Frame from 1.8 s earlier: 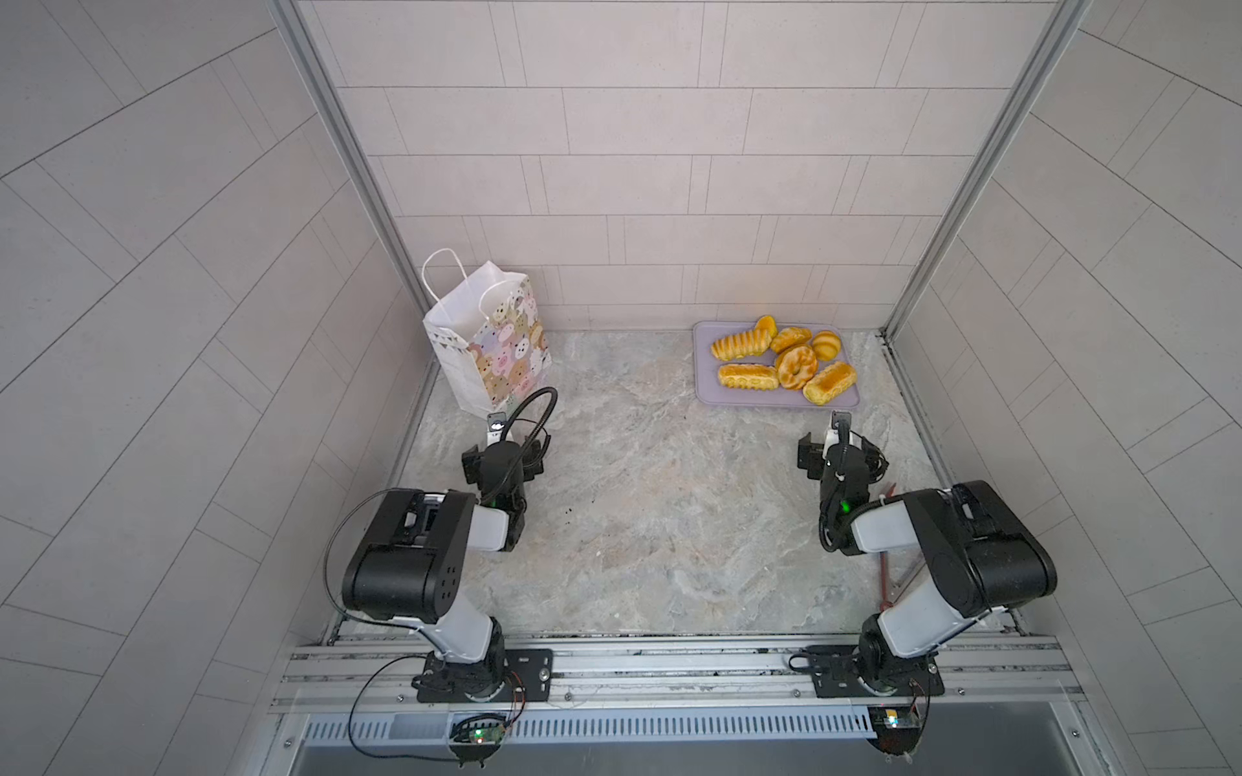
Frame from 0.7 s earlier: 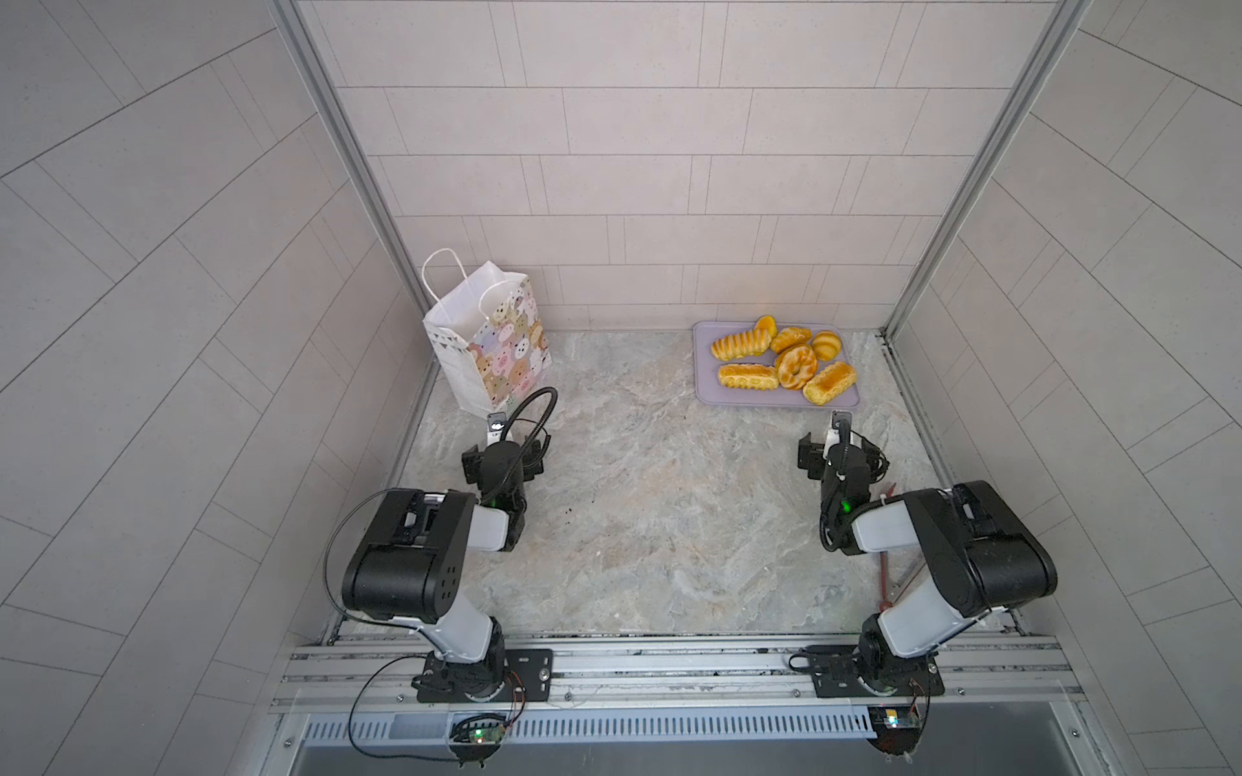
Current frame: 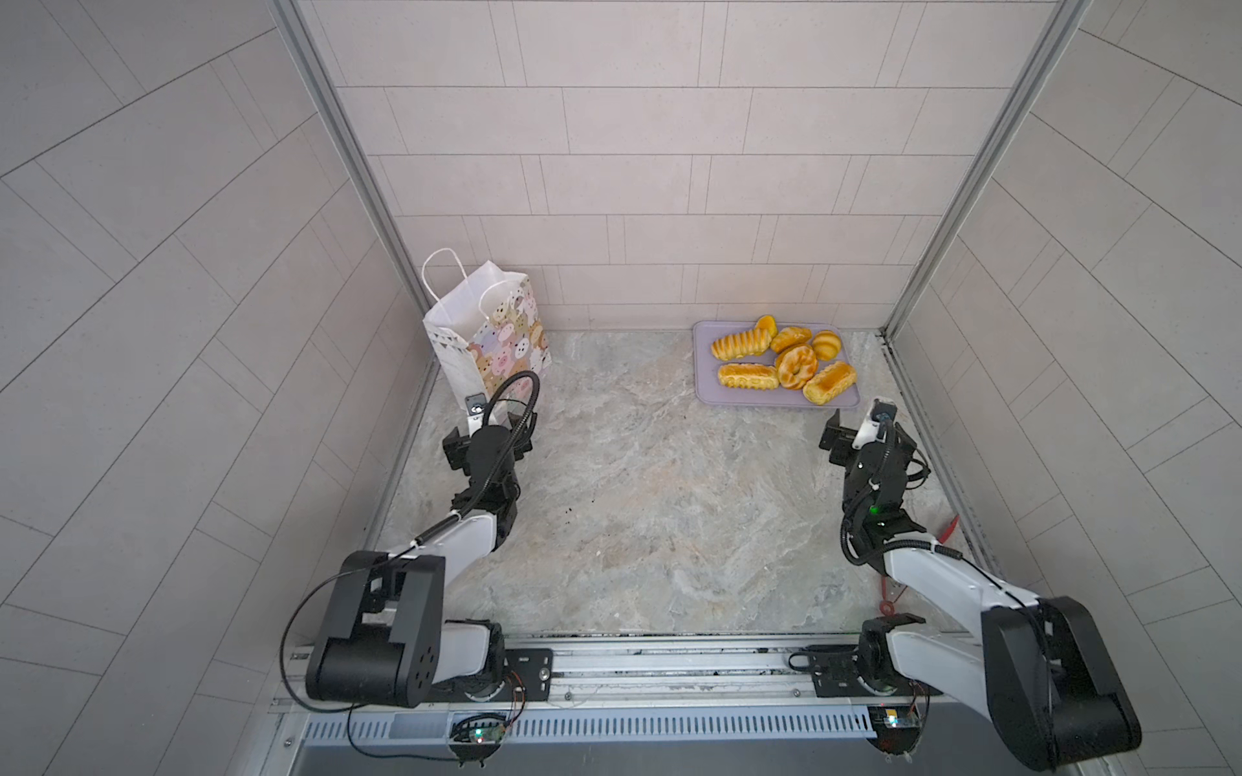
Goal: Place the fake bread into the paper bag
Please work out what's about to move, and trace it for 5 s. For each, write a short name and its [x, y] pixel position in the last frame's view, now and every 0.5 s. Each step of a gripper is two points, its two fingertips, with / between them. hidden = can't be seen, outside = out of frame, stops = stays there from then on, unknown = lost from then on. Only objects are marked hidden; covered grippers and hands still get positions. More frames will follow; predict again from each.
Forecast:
white patterned paper bag: [489, 343] [489, 343] [489, 343] [489, 343] [489, 343] [493, 347] [506, 360] [548, 399] [591, 439] stops
left gripper: [450, 438]/[530, 419] [472, 371]/[504, 385] [450, 326]/[466, 347] [437, 300]/[449, 320] [447, 293]/[456, 312] [453, 307]/[458, 320] [463, 324]/[467, 335] [501, 373]/[505, 382] [547, 422]/[551, 432] [560, 431]/[564, 441] [563, 409]/[573, 432]
right gripper: [831, 417]/[906, 438] [831, 414]/[842, 440] [795, 411]/[801, 442] [756, 409]/[773, 442] [733, 409]/[755, 439] [732, 409]/[752, 436] [746, 407]/[763, 434] [764, 412]/[778, 439] [774, 422]/[788, 449] [773, 428]/[789, 454] [770, 432]/[784, 455]

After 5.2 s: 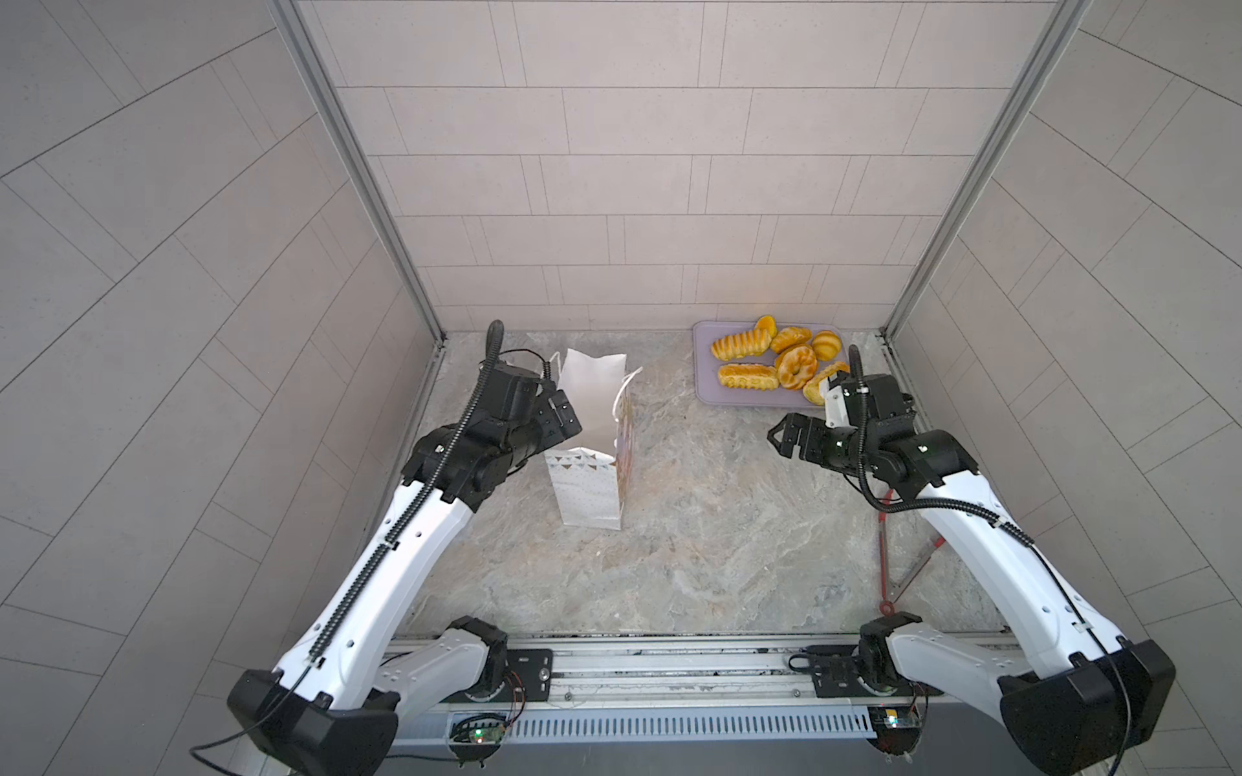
lilac tray: [776, 365] [776, 365] [776, 365] [776, 365] [776, 365] [776, 365] [776, 366] [772, 379] [766, 416] [764, 437] [764, 450]
ring-shaped bread: [796, 365] [796, 365] hidden [796, 365] [796, 365] [796, 365] [795, 366] [790, 379] [792, 412] [793, 436] [790, 450]
long ridged bread: [739, 343] [739, 343] [739, 343] [739, 343] [739, 343] [739, 343] [739, 345] [734, 364] [734, 399] [731, 420] [727, 431]
oblong bread loaf: [829, 382] [829, 382] hidden [829, 382] [829, 382] [829, 382] [828, 383] [825, 393] [830, 428] [833, 452] [831, 468]
small oval bun: [765, 328] [765, 328] hidden [765, 328] [765, 328] [765, 328] [763, 330] [749, 346] [748, 376] [750, 394] [749, 405]
small croissant: [790, 338] [790, 338] hidden [790, 338] [790, 338] [790, 338] [788, 339] [778, 354] [779, 387] [780, 406] [779, 417]
round striped bun: [825, 345] [825, 345] [825, 345] [825, 345] [825, 345] [825, 345] [823, 346] [813, 354] [815, 387] [819, 407] [819, 418]
left gripper: [565, 398]/[578, 429] [497, 343]/[514, 384] [446, 343]/[466, 365] [448, 360]/[469, 376] [450, 361]/[472, 374] [450, 361]/[475, 372] [451, 361]/[476, 372] [454, 361]/[480, 372] stops
right gripper: [769, 433]/[782, 454] [801, 411]/[815, 433] [712, 378]/[714, 398] [678, 375]/[683, 390] [677, 377]/[682, 391] [679, 385]/[689, 395] [681, 397]/[691, 401] [681, 427]/[691, 431] [679, 470]/[688, 474] [672, 489]/[683, 493] [664, 496]/[677, 501]

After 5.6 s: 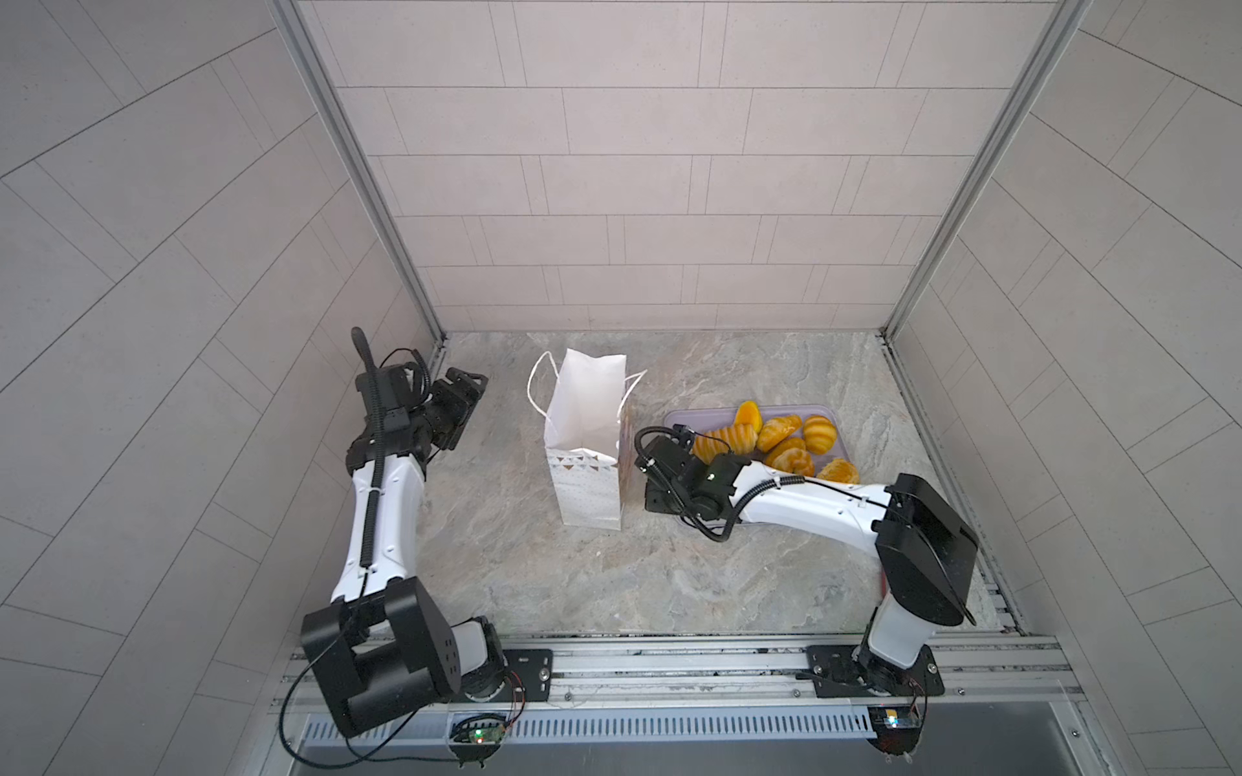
red-tipped tongs: [906, 549] [906, 549] [906, 549] [906, 549] [906, 548] [906, 542] [912, 530] hidden [911, 462] [847, 410] [808, 392]
left gripper: [460, 369]/[487, 380] [469, 380]/[497, 390] [484, 403]/[515, 415] [489, 401]/[520, 414] [491, 396]/[522, 409] [491, 395]/[522, 409] [489, 394]/[522, 407] [489, 393]/[522, 407] [486, 390]/[519, 403] [481, 375]/[515, 387] [481, 363]/[515, 374]
right gripper: [654, 504]/[670, 510] [715, 487]/[732, 502] [831, 485]/[851, 511] [858, 534]/[906, 584] [859, 538]/[914, 598] [869, 533]/[916, 585] [886, 525]/[923, 563] [899, 495]/[926, 520] [885, 465]/[908, 480] [831, 423]/[851, 425] [801, 406]/[819, 401]

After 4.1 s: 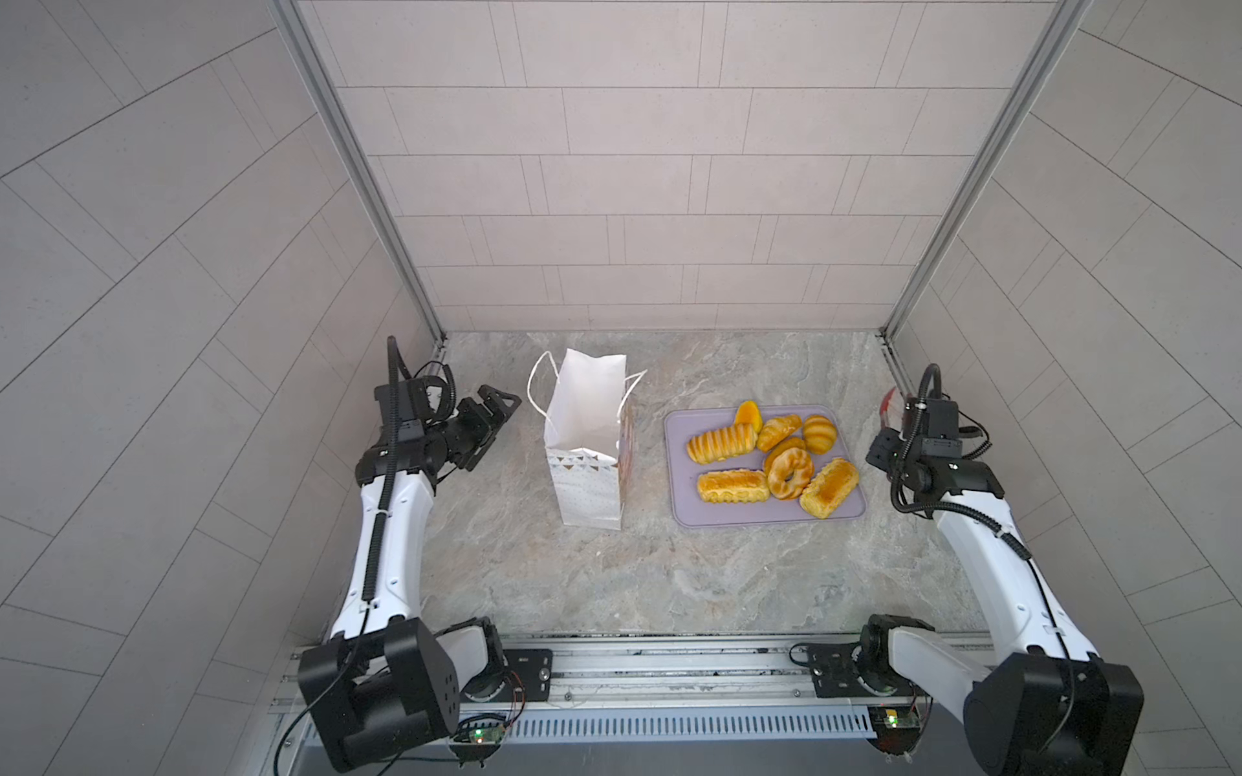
red-tipped tongs: [897, 438] [834, 402] [807, 394] [811, 415] [822, 448] [829, 478] [822, 486] [816, 492] [814, 497] stops
left gripper: [485, 386]/[518, 400] [480, 372]/[514, 384] [482, 361]/[517, 372] [504, 376]/[534, 390] [532, 397]/[552, 416] [553, 407]/[562, 429] [550, 412]/[553, 423] [545, 416]/[547, 426] stops
right gripper: [869, 452]/[893, 462] [821, 416]/[840, 416] [800, 409]/[819, 402] [807, 433]/[825, 423] [818, 466]/[836, 455] [825, 496]/[844, 483] [817, 503]/[838, 490] [810, 508]/[832, 494] [808, 513]/[830, 499] stops

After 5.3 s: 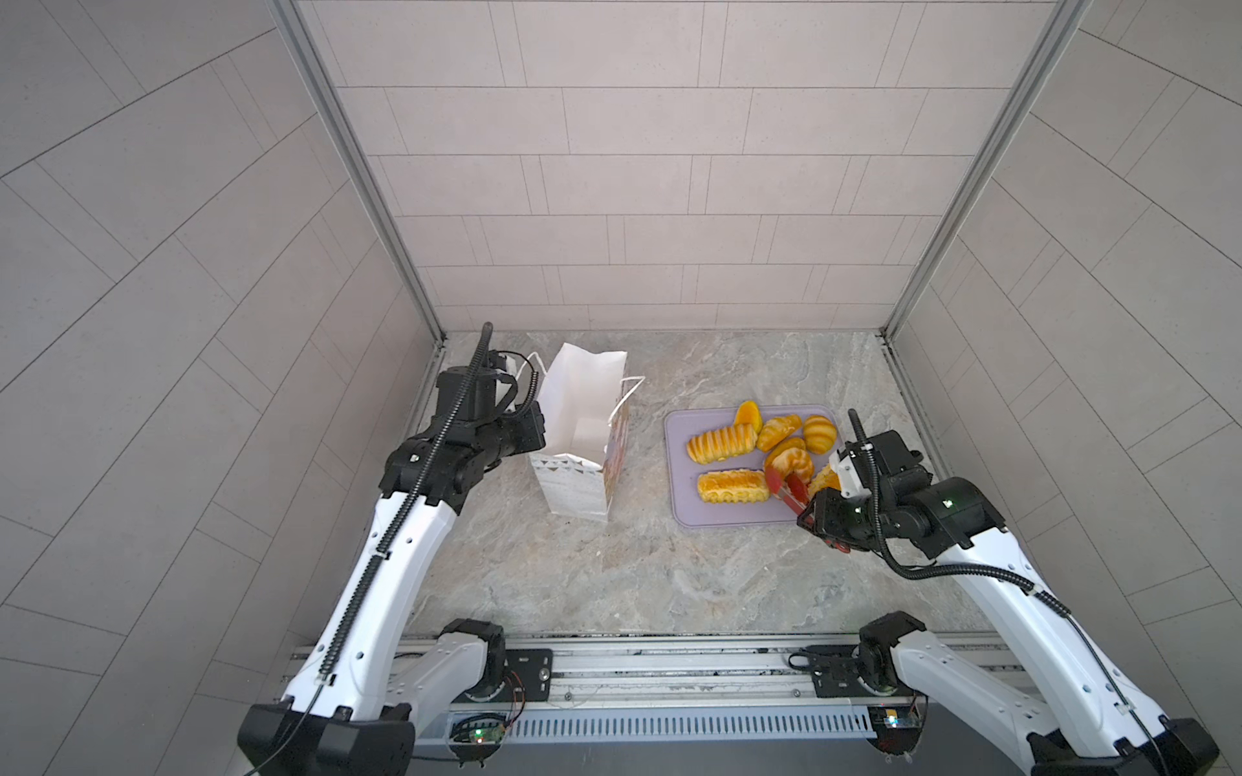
red-tipped tongs: [805, 506] [801, 501] [803, 495] [807, 471] [785, 412] [736, 362] [661, 367] [649, 411] [654, 422] stops
ring-shaped bread: [788, 468] [788, 468] [790, 464] [783, 435] [759, 370] [697, 308] [612, 317] [604, 370] [615, 390] [624, 387] [630, 378]
right gripper: [798, 518]/[819, 504] [794, 514]/[815, 501] [801, 510]/[817, 499] [808, 492]/[821, 483] [792, 440]/[804, 432] [748, 394]/[760, 387] [678, 398]/[691, 391] [665, 437]/[679, 428] [667, 451]/[683, 435] [670, 451]/[689, 431] [672, 448]/[694, 426]

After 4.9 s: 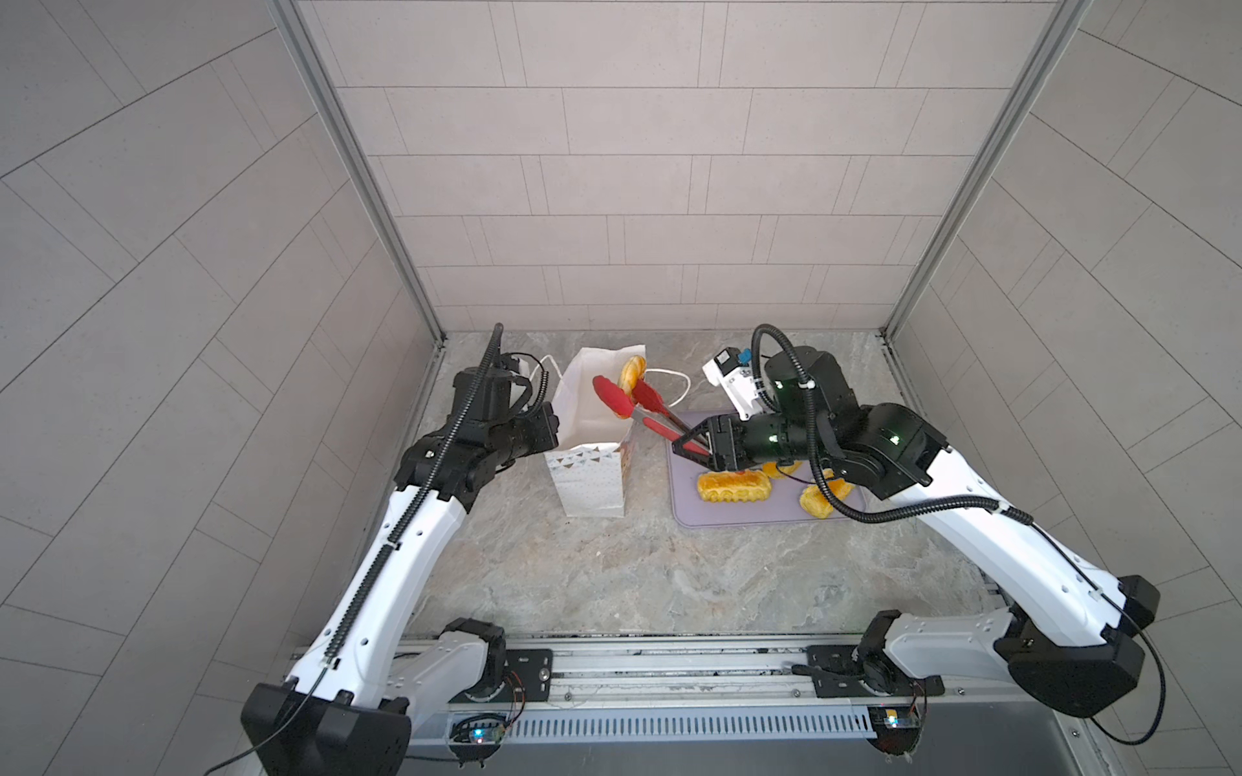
white patterned paper bag: [592, 429] [591, 429] [591, 430] [594, 430] [595, 429] [593, 429] [593, 430] [626, 427] [658, 441] stops
red-tipped tongs: [660, 421] [656, 420] [655, 417] [662, 415] [681, 414] [693, 408] [667, 396] [694, 372] [713, 371] [703, 373] [693, 373]
ring-shaped bread: [631, 378] [628, 378] [629, 376] [636, 375] [641, 373] [635, 369] [612, 397] hidden [679, 452] [677, 453] hidden
left gripper: [555, 417]/[557, 427] [556, 417]/[558, 427] [558, 417]/[560, 427] [559, 417]/[561, 427] [559, 417]/[561, 427] [559, 416]/[561, 426] [560, 415]/[562, 425] [568, 412]/[569, 424] [575, 403]/[578, 427] [586, 406]/[589, 435] [596, 412]/[598, 432]
right gripper: [673, 448]/[695, 427] [669, 446]/[690, 424] [667, 443]/[688, 422] [674, 439]/[695, 418] [692, 436]/[713, 414] [704, 432]/[724, 409] [680, 420]/[701, 399] [706, 401]/[727, 384] [724, 401]/[746, 385] [716, 401]/[736, 385] [706, 401]/[726, 385]

